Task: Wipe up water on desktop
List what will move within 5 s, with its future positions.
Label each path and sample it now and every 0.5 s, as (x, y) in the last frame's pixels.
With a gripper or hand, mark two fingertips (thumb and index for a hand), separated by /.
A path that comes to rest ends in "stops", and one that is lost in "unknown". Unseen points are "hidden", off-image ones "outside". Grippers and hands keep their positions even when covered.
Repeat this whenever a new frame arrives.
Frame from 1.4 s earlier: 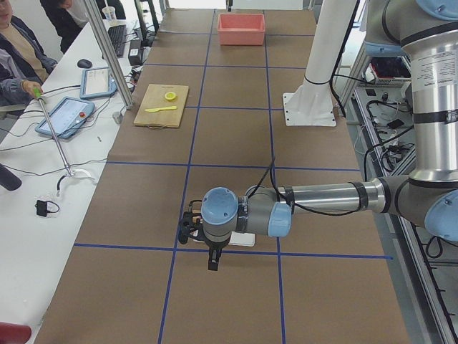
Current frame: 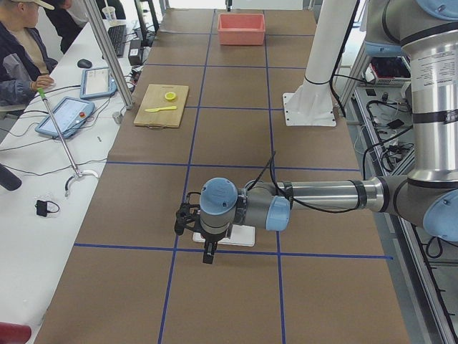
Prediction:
pink and grey cloth: hidden hidden hidden (217, 224) (217, 224) (217, 224) (214, 221) (212, 218) (209, 180) (205, 122) (212, 95)
human hand on the left: (47, 80)/(52, 84) (47, 75)/(52, 77) (46, 69)/(51, 70) (46, 64)/(51, 65) (46, 59)/(51, 62) (51, 56)/(56, 58) (50, 53)/(56, 55) (50, 50)/(56, 51) stops
human hand on the right: outside outside outside (47, 66)/(50, 70) (47, 61)/(51, 66) (51, 58)/(55, 64) (50, 52)/(55, 56) (48, 45)/(55, 48) stops
robot's left gripper: (209, 256)/(214, 230) (209, 258)/(214, 231) (207, 241)/(211, 215) (208, 233)/(209, 210) (211, 234)/(211, 214) (212, 230)/(212, 212) (211, 224)/(211, 216) (208, 211)/(208, 211) (206, 177)/(206, 177) (201, 109)/(201, 109) (212, 75)/(212, 75)
robot's right gripper: (230, 11)/(228, 5) (230, 11)/(228, 5) (231, 12)/(229, 5) (231, 12)/(229, 6) (231, 12)/(229, 6) (231, 12)/(229, 6) (232, 12)/(230, 6) (231, 12)/(229, 6) (230, 11)/(228, 5) (231, 14)/(226, 10) (231, 31)/(225, 27)

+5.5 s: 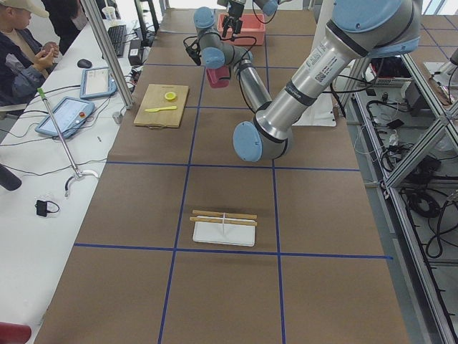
pink and grey cloth: (218, 76) (220, 71) (222, 67) (224, 62) (226, 63) (229, 63) (236, 67) (247, 75) (247, 76) (243, 70) (241, 71)
human hand on the left: (49, 51)/(54, 50) (50, 53)/(55, 52) (50, 55)/(56, 54) (51, 57)/(57, 57) (50, 55)/(56, 55) (48, 54)/(55, 54) (44, 49)/(50, 49) (36, 41)/(42, 42) (38, 43)/(43, 43) stops
human hand on the right: (50, 44)/(58, 47) (51, 48)/(57, 52) (52, 53)/(57, 57) (52, 57)/(57, 62) (52, 53)/(58, 56) (52, 48)/(59, 51) (50, 46)/(58, 49) (47, 47)/(55, 50) (43, 43)/(50, 48) (41, 36)/(52, 41) (42, 41)/(53, 46)
robot's left gripper: (215, 63)/(215, 63) (214, 53)/(214, 53) (217, 53)/(217, 53) (222, 51)/(222, 51) (225, 49)/(225, 49) (225, 49)/(225, 48) (216, 55)/(208, 45) (194, 81)/(185, 63) (181, 123)/(178, 103) (176, 144)/(176, 124) (169, 168)/(172, 147)
robot's right gripper: (233, 42)/(224, 38) (237, 53)/(227, 48) (238, 58)/(228, 51) (237, 59)/(228, 52) (236, 60)/(229, 54) (234, 58)/(233, 58) (237, 60)/(236, 60) (248, 74)/(247, 73) (253, 83)/(253, 83) (245, 71)/(245, 71) (243, 56)/(243, 56)

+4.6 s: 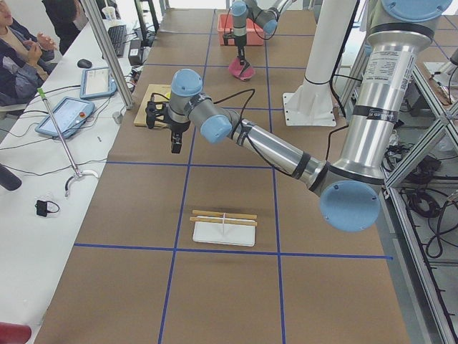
pink and grey cloth: (241, 69) (240, 72) (240, 76) (239, 80) (239, 65) (246, 79) (246, 64) (244, 43) (242, 23) (243, 26) (243, 29)
human hand on the left: (33, 44)/(37, 43) (37, 46)/(42, 47) (41, 48)/(47, 50) (45, 50)/(51, 54) (44, 51)/(50, 53) (43, 53)/(49, 55) (44, 54)/(50, 57) (45, 56)/(51, 58) (46, 58)/(52, 61) (43, 74)/(48, 78) (41, 83)/(46, 87)
human hand on the right: (40, 34)/(52, 39) (43, 43)/(53, 48) (46, 53)/(54, 57) (49, 62)/(55, 66) (44, 46)/(51, 51) (43, 48)/(50, 53) (44, 49)/(51, 55) (45, 51)/(53, 56) (46, 53)/(54, 59) (44, 70)/(50, 74) (43, 79)/(47, 82)
robot's left gripper: (174, 151)/(175, 130) (168, 172)/(170, 150) (168, 184)/(172, 162) (187, 218)/(190, 195) (203, 235)/(204, 211) (205, 236)/(207, 213) (206, 237)/(207, 213) (207, 236)/(208, 212) stops
robot's right gripper: (243, 65)/(243, 65) (243, 59)/(243, 59) (244, 83)/(244, 83) (240, 79)/(240, 78) (240, 59)/(240, 58) (248, 75)/(248, 74) (247, 76)/(247, 76) (247, 43)/(247, 43) (245, 17)/(245, 16) (246, 2)/(245, 1) (248, 4)/(245, 0)

